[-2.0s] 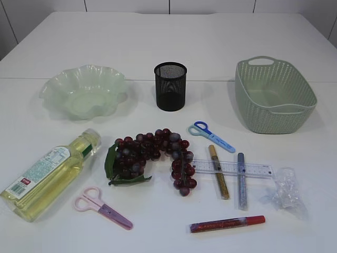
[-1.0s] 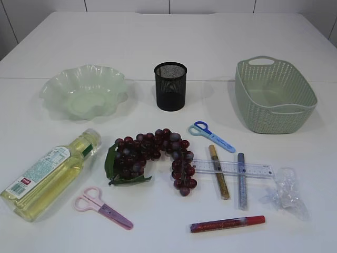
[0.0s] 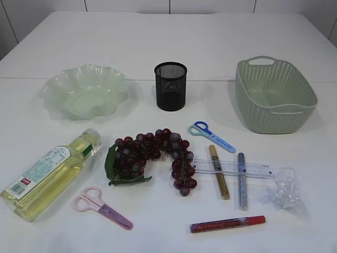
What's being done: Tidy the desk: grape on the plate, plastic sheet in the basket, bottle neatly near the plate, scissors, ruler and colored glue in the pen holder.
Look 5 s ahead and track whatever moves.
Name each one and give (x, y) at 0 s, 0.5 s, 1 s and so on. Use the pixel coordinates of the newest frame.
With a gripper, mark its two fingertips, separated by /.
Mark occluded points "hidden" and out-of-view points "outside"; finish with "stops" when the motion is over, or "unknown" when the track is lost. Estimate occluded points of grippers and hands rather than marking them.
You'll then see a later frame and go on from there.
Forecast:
dark red grape bunch: (149, 159) (149, 159) (149, 159) (149, 159) (149, 159) (149, 159) (149, 159) (148, 159) (143, 150) (136, 136) (111, 88)
robot's left gripper: outside outside (7, 78)/(31, 83) (102, 88)/(119, 99) (124, 124)/(142, 140) (130, 134)/(147, 150) (132, 143)/(148, 159) (135, 148)/(143, 156) (135, 148)/(139, 152) (131, 120)/(135, 124) (107, 66)/(112, 70)

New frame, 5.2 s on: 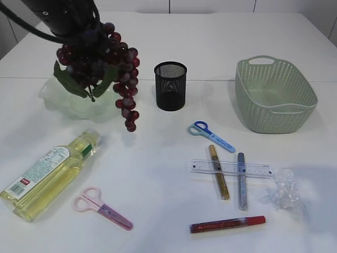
dark red grape bunch: (101, 68) (71, 27) (79, 47) (87, 68) (90, 81) (87, 83) stops
robot's left gripper: (93, 49)/(98, 52) (61, 2)/(67, 4) (67, 15)/(73, 16) (78, 49)/(87, 52) (68, 53)/(90, 58) (35, 66)/(57, 70) (6, 77)/(30, 80) outside outside outside outside
robot's right gripper: outside outside outside outside outside outside outside outside (319, 181)/outside (291, 180)/(324, 178) (278, 189)/(315, 185)

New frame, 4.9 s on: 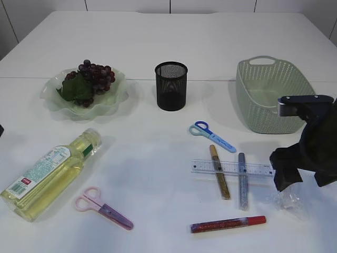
crumpled clear plastic sheet: (287, 193) (287, 193) (291, 194) (302, 181) (313, 169) (309, 110) (295, 74) (280, 81) (276, 92) (272, 103) (272, 104)
clear plastic ruler: (232, 169) (232, 169) (232, 169) (227, 168) (223, 168) (227, 168) stops
robot's left gripper: outside outside/(1, 166) outside/(1, 165) outside/(4, 159) outside/(6, 155) outside/(6, 155) outside/(7, 153) outside/(7, 153) outside/(8, 150) outside/(10, 145) (8, 154)/(33, 163)
robot's right gripper: (280, 187)/(317, 183) (273, 198)/(308, 194) (272, 198)/(297, 195) (280, 197)/(293, 195) (298, 174)/(311, 172) (289, 102)/(303, 100) (282, 64)/(294, 63) (264, 80)/(290, 76) (290, 81)/(320, 76) (328, 121)/outside outside

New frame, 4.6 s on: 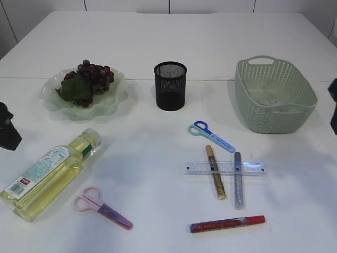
bottle of yellow liquid: (50, 176) (50, 176) (50, 176) (50, 176) (50, 176) (50, 176) (50, 175) (50, 175) (50, 173) (50, 153) (35, 136)
robot's left gripper: outside/(13, 144) (10, 157)/(35, 167) (18, 154)/(41, 167) (25, 155)/(48, 168) (29, 158)/(52, 170) (31, 171)/(53, 183) (33, 181)/(54, 193) (35, 182)/(52, 191) (37, 181)/(54, 190) (40, 164)/(58, 172) (24, 152)/(45, 160)
robot's right gripper: (336, 128)/outside outside outside stops

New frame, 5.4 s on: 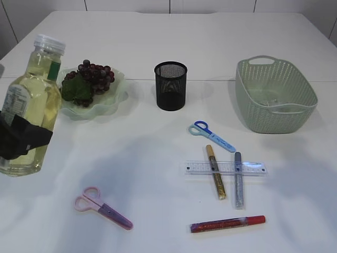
bottle of yellow liquid: (31, 110) (39, 133) (22, 144) (18, 113) (38, 69) (74, 59) (80, 70) (86, 83) (95, 91) (99, 99) (102, 106)
robot's left gripper: (24, 124)/(46, 133) (29, 146)/(48, 158) (7, 157)/(29, 166) (6, 127)/(30, 134) (34, 68)/(58, 74) (81, 64)/(99, 71) (80, 82)/(98, 85) (88, 93)/(105, 97) (99, 104)/(115, 109) (102, 113)/(117, 118) (102, 112)/(122, 120)

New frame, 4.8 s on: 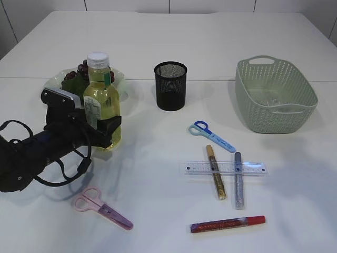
robot's left gripper: (102, 113)/(120, 119) (101, 94)/(122, 103) (88, 46)/(113, 57) (50, 23)/(77, 28) outside outside outside outside outside outside outside
robot's right gripper: outside outside outside outside outside outside outside outside (265, 78)/(293, 72) (213, 102)/(233, 94) (210, 123)/(226, 115)

